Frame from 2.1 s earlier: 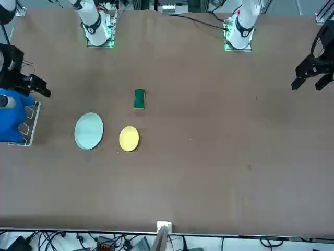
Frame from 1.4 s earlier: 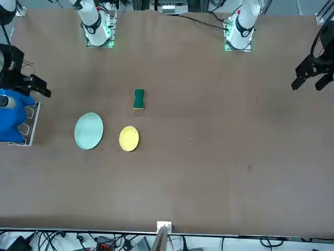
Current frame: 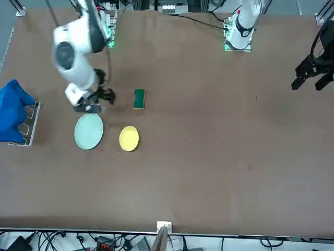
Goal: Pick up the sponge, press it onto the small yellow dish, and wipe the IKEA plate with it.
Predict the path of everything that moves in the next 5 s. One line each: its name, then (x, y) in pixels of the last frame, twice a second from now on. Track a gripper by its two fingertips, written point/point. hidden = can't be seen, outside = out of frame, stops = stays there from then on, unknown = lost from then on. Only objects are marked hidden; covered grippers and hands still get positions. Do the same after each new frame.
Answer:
green and yellow sponge: (139, 99) (139, 99) (139, 99) (139, 99) (139, 99) (139, 99) (138, 100) (137, 101) (134, 110) (130, 122) (128, 132)
left gripper: (113, 102)/(96, 102) (133, 93)/(118, 93) (141, 95)/(128, 94) (146, 95)/(133, 95) (146, 96)/(134, 96) (144, 96)/(135, 96) (143, 97)/(134, 97) (142, 98)/(133, 98) (139, 107)/(130, 107) (135, 118)/(127, 118) (133, 127)/(125, 127)

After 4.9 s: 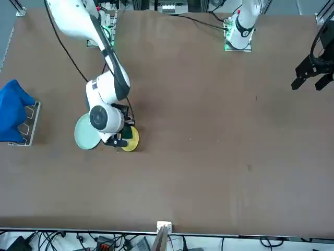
green and yellow sponge: (128, 131) (129, 134) (130, 136) (130, 138) (130, 139) (130, 140) (130, 141) (127, 142) (125, 143) (114, 143) (94, 144)
left gripper: (133, 127)/(125, 127) (133, 129)/(126, 129) (134, 132)/(126, 132) (135, 133)/(127, 133) (135, 134)/(127, 134) (135, 135)/(127, 135) (134, 137)/(126, 137) (132, 137)/(124, 137) (129, 137)/(121, 137) (118, 137)/(110, 137) (99, 138)/(91, 138)

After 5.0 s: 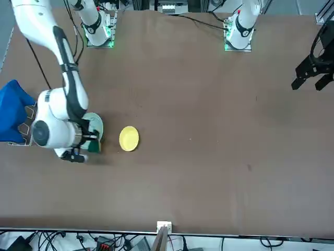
green and yellow sponge: (94, 144) (93, 135) (95, 131) (94, 131) (91, 132) (86, 133) (81, 135) (82, 140) (87, 141) (92, 138) (94, 134)
left gripper: (99, 138)/(91, 138) (98, 130)/(90, 130) (99, 125)/(91, 126) (98, 126)/(91, 126) (95, 127)/(88, 127) (90, 128)/(82, 129) (84, 130)/(76, 131) (86, 136)/(78, 136) (93, 137)/(84, 136) (97, 134)/(89, 134) (99, 129)/(91, 129)

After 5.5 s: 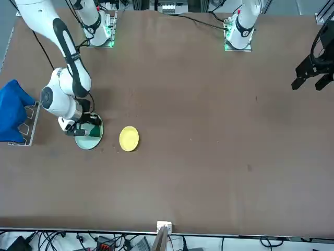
green and yellow sponge: (95, 129) (93, 126) (87, 126) (83, 130) (86, 136) (92, 139) (93, 140) (94, 135) (113, 122) (128, 111) (137, 104)
left gripper: (100, 124)/(92, 124) (97, 122)/(89, 122) (91, 121)/(83, 121) (87, 125)/(79, 125) (90, 131)/(82, 131) (98, 134)/(90, 134) (99, 135)/(90, 134) (99, 130)/(91, 130) (117, 116)/(109, 116) (132, 105)/(124, 106) (140, 99)/(132, 99)

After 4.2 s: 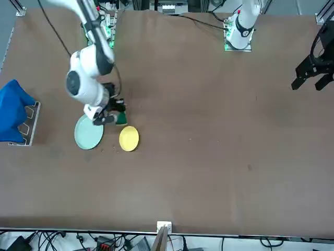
green and yellow sponge: (121, 116) (135, 106) (138, 102) (140, 101) (142, 99) stops
left gripper: (125, 110)/(117, 110) (138, 100)/(130, 101) (142, 97)/(134, 98) (144, 97)/(136, 97) (146, 96)/(138, 97) (148, 97)/(137, 96) (143, 100)/(128, 99) (125, 104)/(108, 104) (100, 107)/(82, 107) (76, 109)/(56, 110) (47, 104)/(25, 104)

